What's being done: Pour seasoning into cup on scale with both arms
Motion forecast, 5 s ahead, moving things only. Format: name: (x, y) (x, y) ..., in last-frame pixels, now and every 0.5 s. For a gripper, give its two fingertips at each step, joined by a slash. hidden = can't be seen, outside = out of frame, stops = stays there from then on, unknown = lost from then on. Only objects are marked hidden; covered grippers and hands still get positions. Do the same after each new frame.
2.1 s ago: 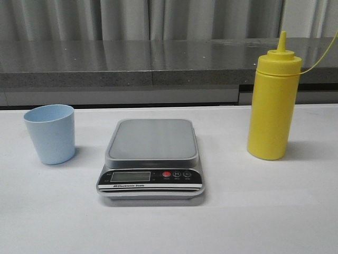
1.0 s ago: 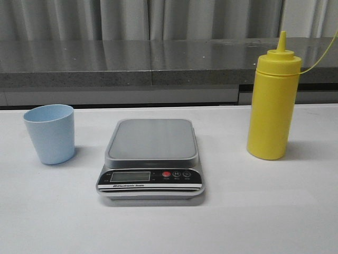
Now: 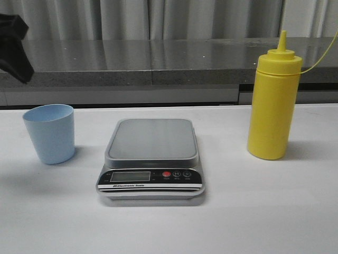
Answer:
light blue cup: (51, 134) (51, 134) (48, 134) (84, 85) (122, 83) (144, 109) (148, 114) stops
robot's left gripper: outside/(18, 76) (17, 121)/(43, 119) (28, 132)/(32, 131) (56, 80)/(59, 80) (132, 82)/(135, 82) (129, 96)/(141, 98) (125, 60)/(142, 60) (96, 7)/(96, 7) outside outside outside

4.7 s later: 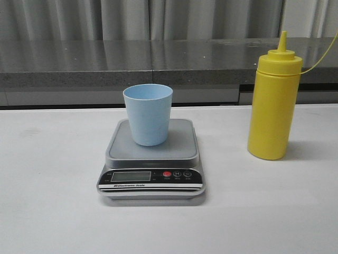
yellow squeeze bottle: (273, 104) (273, 104) (273, 104) (273, 104) (273, 104) (273, 104) (272, 103) (268, 101) (266, 97) (260, 84) (246, 72)
robot's right gripper: outside outside outside outside outside (295, 105)/(337, 108) (262, 102)/(298, 106) (246, 101)/(279, 106) (247, 102)/(275, 106) (243, 93)/(270, 86) (224, 87)/(242, 65)

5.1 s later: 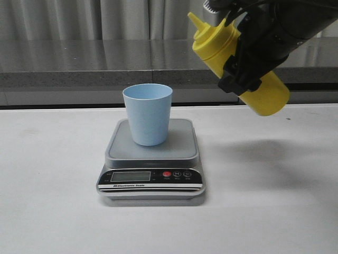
yellow squeeze bottle: (243, 70) (239, 73) (238, 63) (228, 53) (225, 59) (231, 57) (245, 63) (261, 72) (274, 81) (273, 87) (271, 93)
robot's right gripper: (226, 85)/(242, 61) (227, 95)/(232, 65) (236, 83)/(232, 51) (227, 69)/(216, 37) (223, 76)/(211, 45) (215, 75)/(225, 45) (228, 60)/(252, 44) (259, 68)/(289, 60) (254, 87)/(283, 84) (251, 99)/(278, 96) (251, 96)/(280, 94)

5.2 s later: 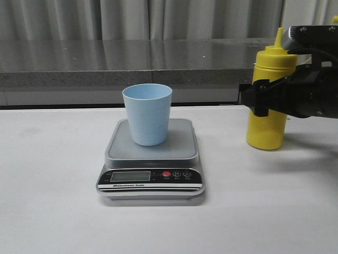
robot's right gripper: (250, 99)/(284, 96) (262, 95)/(299, 94) (316, 79)/(327, 79) outside outside outside stops

